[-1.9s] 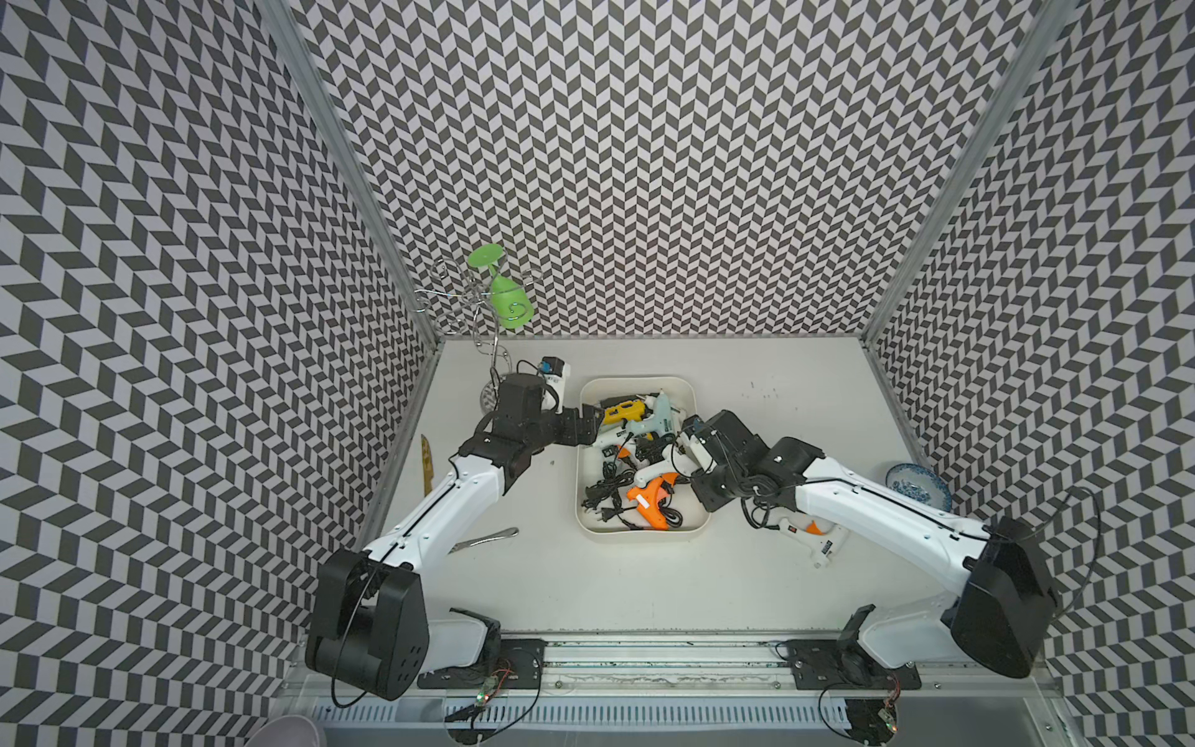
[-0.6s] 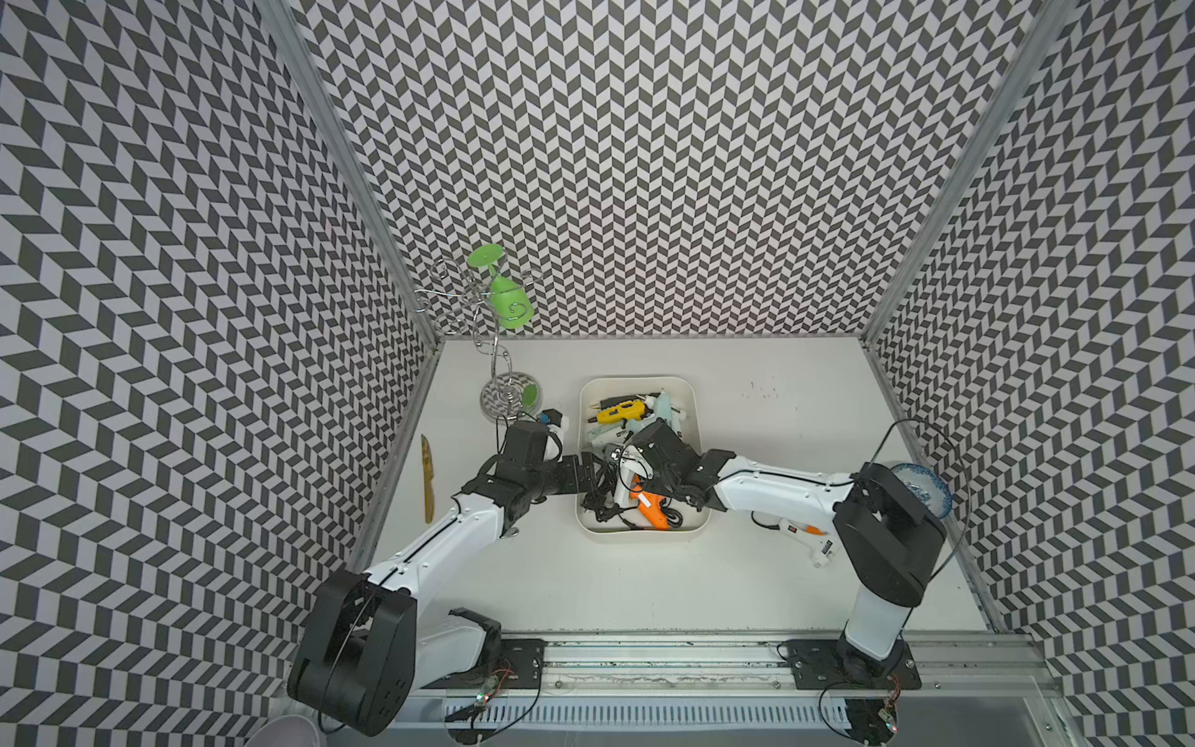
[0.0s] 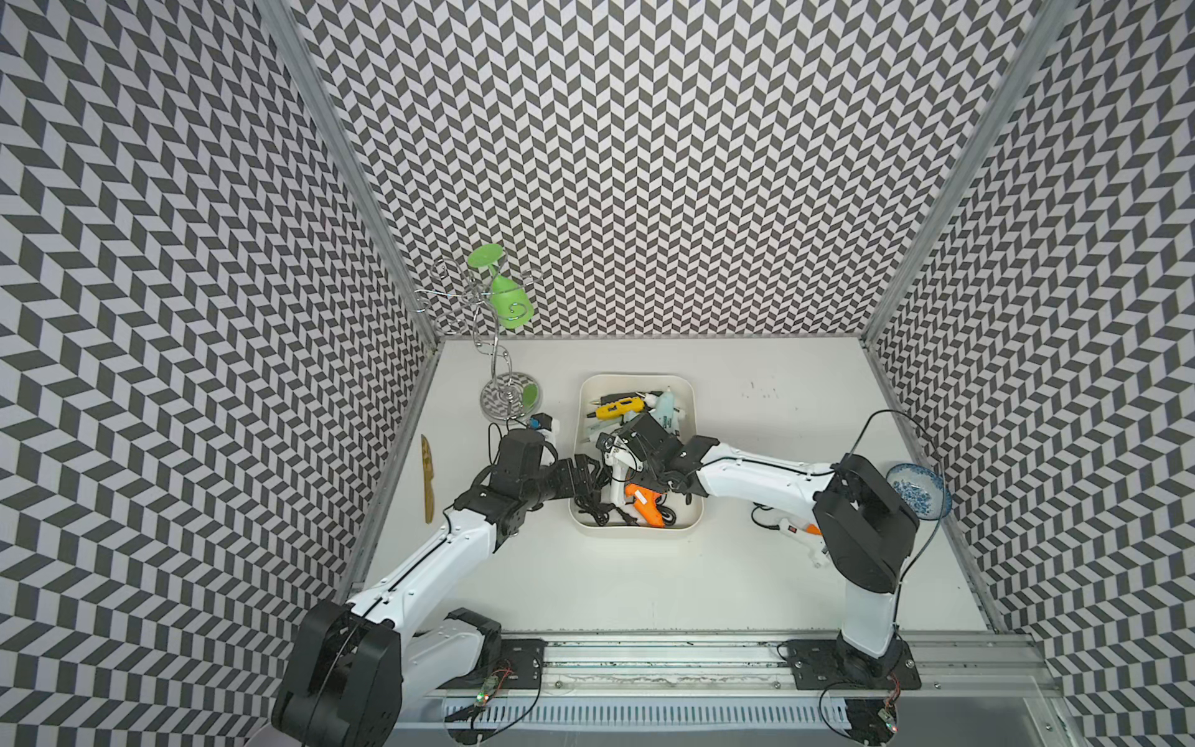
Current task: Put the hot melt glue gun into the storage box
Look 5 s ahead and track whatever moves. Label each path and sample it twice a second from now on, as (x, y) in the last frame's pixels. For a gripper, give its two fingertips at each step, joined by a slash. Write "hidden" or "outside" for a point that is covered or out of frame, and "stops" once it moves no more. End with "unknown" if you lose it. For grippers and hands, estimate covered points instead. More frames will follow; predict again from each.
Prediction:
robot's left gripper: (563, 470)/(599, 465) (544, 443)/(581, 436) (541, 426)/(578, 419) (560, 431)/(596, 430) (606, 471)/(639, 480) (615, 490)/(646, 496) (612, 474)/(645, 481) (601, 421)/(638, 430) (627, 422)/(661, 435) stops
robot's right gripper: (641, 469)/(651, 442) (636, 461)/(651, 437) (606, 479)/(612, 471) (611, 475)/(626, 459) (639, 403)/(654, 396) (632, 423)/(643, 417) (649, 427)/(668, 418) (699, 420)/(722, 417) (767, 498)/(792, 509) (777, 529)/(802, 543) (762, 512)/(787, 525)

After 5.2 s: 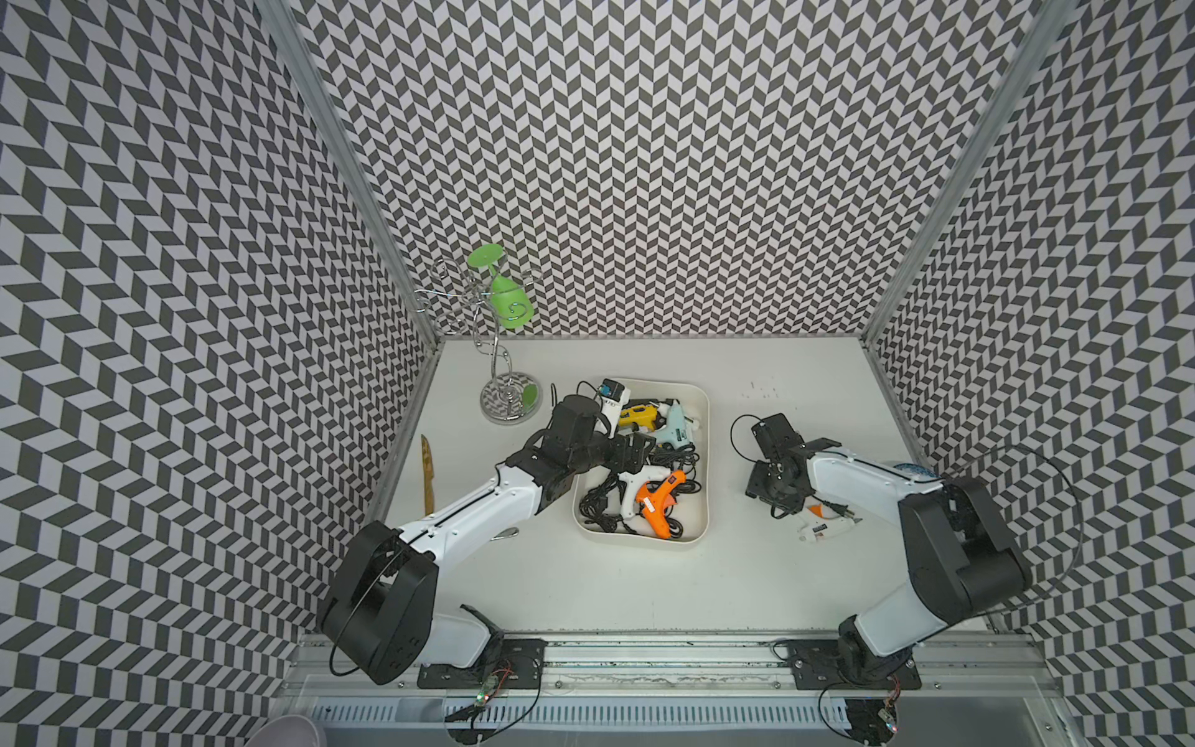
small white glue gun with orange trigger: (823, 521) (818, 514) (815, 512) (777, 484) (754, 471) (753, 468) (752, 464) (752, 459) hidden hidden hidden
robot's left gripper: (619, 428)/(655, 442) (617, 428)/(653, 442) (611, 423)/(647, 437) (610, 424)/(645, 438) (608, 424)/(644, 437) (604, 423)/(641, 435) (555, 410)/(594, 414) (550, 426)/(588, 426) stops
robot's right gripper: (754, 491)/(779, 501) (770, 470)/(797, 473) (787, 495)/(812, 498) (761, 464)/(775, 463) (730, 457)/(752, 452) (727, 453)/(746, 448) (728, 447)/(737, 445) (726, 434)/(735, 432) (672, 417)/(680, 410) (664, 486)/(670, 477) (659, 503)/(663, 493)

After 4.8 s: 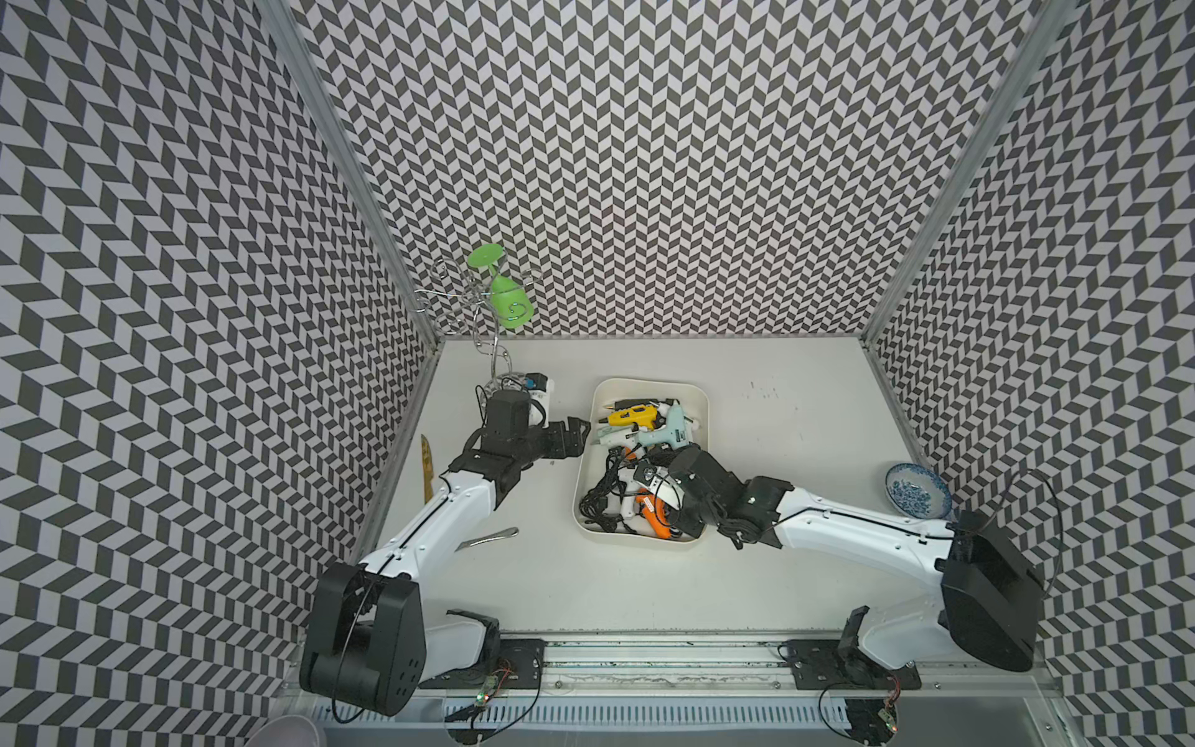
robot's left gripper: (551, 425)/(589, 426) (550, 429)/(588, 429) (556, 430)/(594, 432) (587, 458)/(622, 464) (611, 491)/(643, 498) (626, 504)/(657, 513) (624, 461)/(663, 476) (518, 376)/(567, 378) (468, 441)/(515, 434) (483, 432)/(529, 431) (483, 428)/(529, 427)
robot's right gripper: (666, 501)/(670, 491) (648, 516)/(650, 506) (655, 527)/(662, 504) (653, 486)/(666, 470) (653, 435)/(669, 425) (638, 436)/(651, 430) (655, 426)/(673, 417) (755, 377)/(804, 377) (803, 426)/(850, 435) (778, 433)/(821, 428) (778, 426)/(822, 420)

